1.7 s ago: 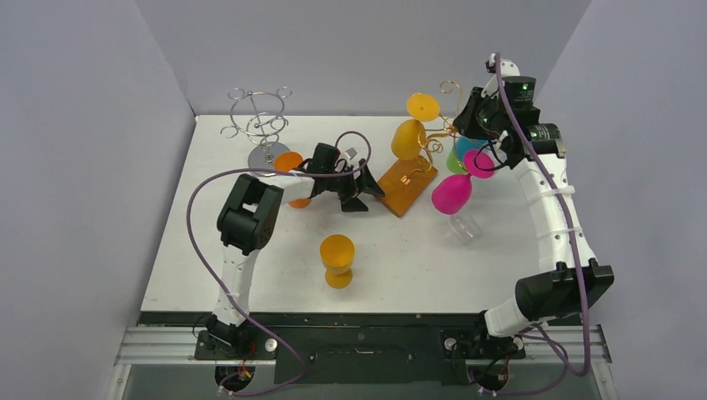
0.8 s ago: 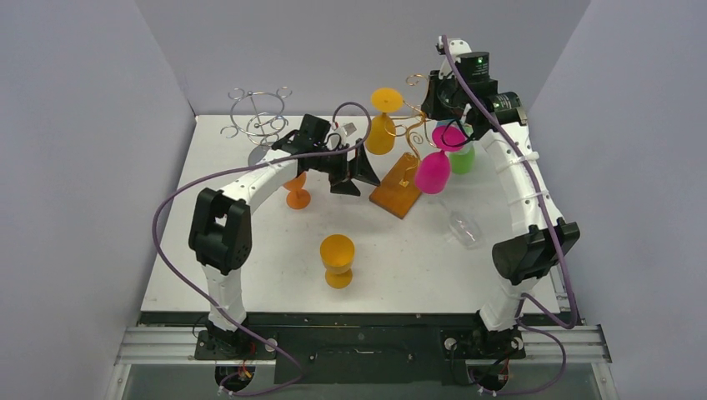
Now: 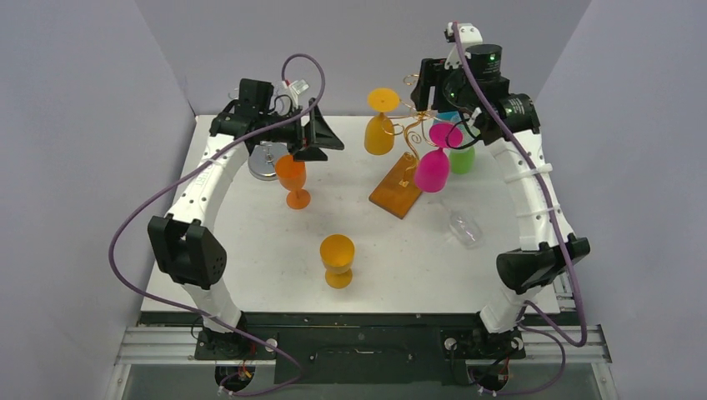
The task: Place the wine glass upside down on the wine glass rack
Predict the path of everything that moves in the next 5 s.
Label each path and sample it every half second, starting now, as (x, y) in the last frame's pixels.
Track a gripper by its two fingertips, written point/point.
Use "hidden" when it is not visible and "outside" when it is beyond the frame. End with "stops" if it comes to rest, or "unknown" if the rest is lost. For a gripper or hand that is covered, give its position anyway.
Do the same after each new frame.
clear wine glass: (460, 223) (460, 223) (460, 223) (460, 225) (456, 236) (462, 234) (479, 214) (483, 191) (424, 181) (391, 173) (397, 167)
robot's left gripper: (328, 158)/(344, 146) (283, 109)/(300, 102) (261, 114)/(279, 107) (251, 122)/(269, 114) (241, 119)/(262, 113) (232, 119)/(260, 127) (231, 121)/(260, 132) stops
robot's right gripper: (414, 95)/(440, 92) (501, 133)/(526, 150) (455, 204)/(480, 216) (452, 217)/(480, 227) (445, 224)/(467, 235) (449, 224)/(471, 236) (468, 212)/(492, 220) (469, 200)/(490, 201) (388, 185)/(411, 177) (376, 199)/(403, 193) (384, 178)/(410, 178)

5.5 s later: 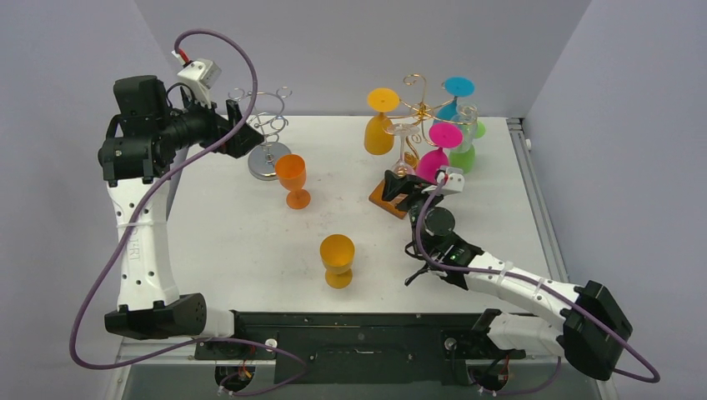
clear wine glass: (402, 161) (405, 159) (402, 151) (394, 147) (387, 148) (387, 152) stops
robot's left gripper: (234, 125)/(263, 137) (234, 127)/(264, 140) (236, 131)/(264, 144) (236, 132)/(265, 145) (238, 135)/(266, 148) (238, 136)/(266, 149) (239, 138)/(267, 150) stops
robot's right gripper: (389, 171)/(414, 175) (392, 166)/(416, 173) (390, 154)/(413, 162) (381, 152)/(404, 159) (375, 154)/(400, 161) (373, 160)/(398, 165) (379, 163)/(404, 169) (381, 164)/(405, 170) (375, 176)/(404, 179) (395, 185)/(426, 188) (494, 180)/(510, 200)

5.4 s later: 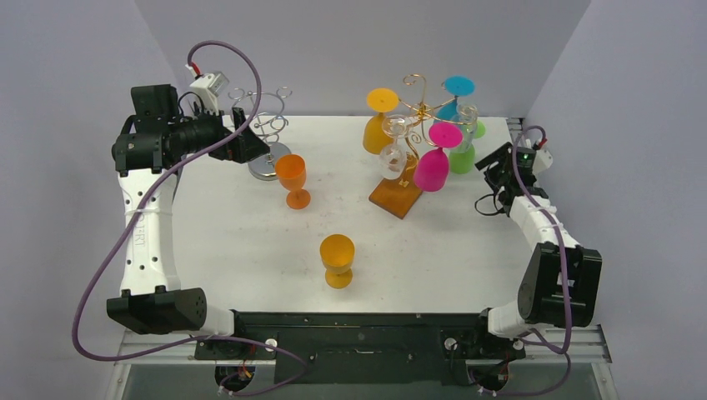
green wine glass: (465, 150) (465, 150) (465, 150) (467, 150) (503, 149) (509, 132) (453, 95) (367, 106) (289, 146) (286, 144) (282, 142)
robot's left gripper: (243, 141)/(269, 148) (244, 142)/(270, 148) (244, 141)/(269, 148) (243, 141)/(269, 148) (243, 141)/(269, 148) (233, 130)/(261, 138) (224, 124)/(252, 131) (218, 117)/(225, 116) (220, 99)/(241, 105) (246, 136)/(253, 136) (222, 124)/(231, 122)
robot's right gripper: (482, 164)/(497, 184) (490, 130)/(495, 148) (486, 116)/(489, 131) (477, 126)/(479, 133) (502, 127)/(502, 129) (521, 106)/(523, 109) (470, 90)/(473, 91) (318, 89)/(321, 88) (275, 132)/(277, 131) stops

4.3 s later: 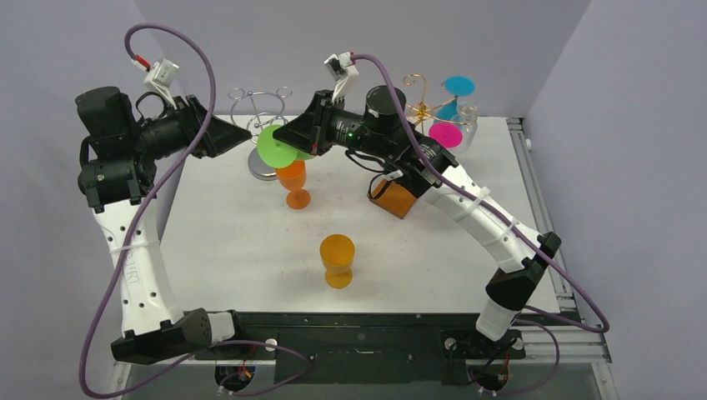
green wine glass: (287, 145) (283, 143) (280, 141) (304, 154) (325, 166) (337, 168) (345, 166) stops
silver wire rack: (262, 133) (262, 133) (262, 133) (262, 133) (262, 133) (266, 133) (272, 144) (285, 168) (296, 183) stops
orange wine glass: (293, 180) (293, 180) (293, 180) (293, 180) (293, 180) (293, 180) (295, 182) (311, 197) (328, 211) (337, 215) (337, 215)
robot's left gripper: (238, 130)/(250, 131) (237, 132)/(244, 132) (230, 127)/(237, 129) (236, 99)/(259, 98) (247, 104)/(268, 104) (263, 97)/(272, 98) (266, 106)/(269, 106) (274, 131)/(277, 131) (306, 155)/(309, 156) (297, 146)/(300, 147) (288, 138)/(307, 146)
robot's right gripper: (273, 134)/(275, 133) (268, 126)/(270, 126) (269, 129)/(271, 128) (294, 148)/(295, 148) (317, 152)/(318, 151) (329, 156)/(330, 156) (336, 155)/(338, 154) stops

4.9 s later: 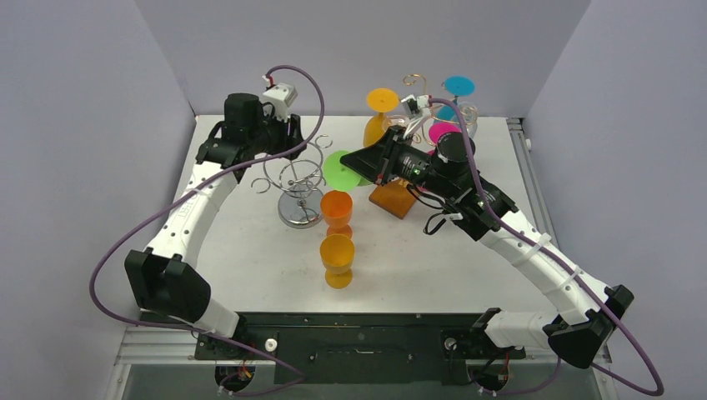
green wine glass: (348, 169) (340, 168) (318, 161) (305, 154) (288, 140) (245, 92) (255, 104) (264, 129) (272, 144) (280, 158) (284, 158)
robot's left gripper: (291, 140)/(305, 145) (270, 126)/(301, 137) (259, 116)/(280, 126) (278, 142)/(284, 145) (285, 138)/(285, 138) (233, 76)/(233, 76) (252, 88)/(253, 88) (268, 116)/(269, 116) (277, 129)/(277, 129) (266, 139)/(280, 133) (254, 146)/(276, 141)
robot's right gripper: (341, 158)/(343, 158) (334, 156)/(335, 156) (312, 150)/(313, 149) (298, 137)/(299, 137) (287, 136)/(290, 135) (318, 141)/(325, 137) (324, 150)/(331, 147) (330, 147)/(336, 145) (332, 150)/(337, 149) (332, 150)/(337, 149) (336, 166)/(346, 165)

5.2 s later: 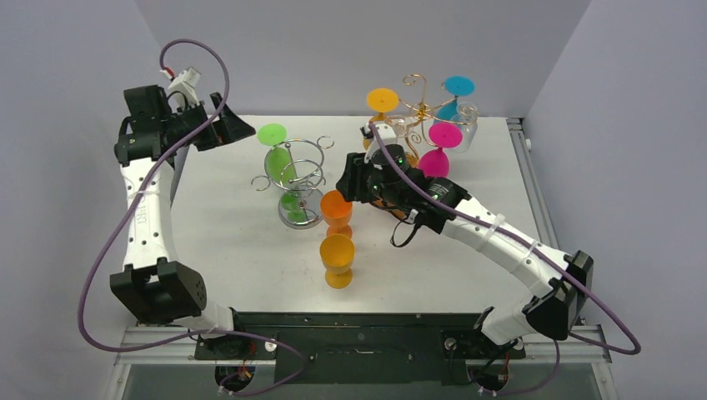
orange wine glass: (337, 215) (337, 215) (342, 219) (362, 207) (356, 187) (341, 167) (337, 151) (353, 143) (356, 144) (341, 159) (334, 167)
robot's left gripper: (232, 137)/(255, 130) (220, 140)/(244, 135) (219, 137)/(244, 134) (243, 141)/(268, 144) (277, 153)/(297, 166) (259, 122)/(263, 136) (255, 144)/(267, 201) (284, 130)/(290, 151) (279, 130)/(291, 154) (285, 138)/(299, 151) (293, 151)/(294, 152)
robot's right gripper: (337, 186)/(352, 183) (342, 200)/(359, 196) (353, 206)/(356, 205) (379, 193)/(381, 193) (401, 164)/(403, 163) (376, 134)/(377, 134) (385, 135)/(386, 135) (396, 131)/(397, 130) (395, 129)/(397, 128) (366, 148)/(369, 147) (356, 157)/(361, 155)

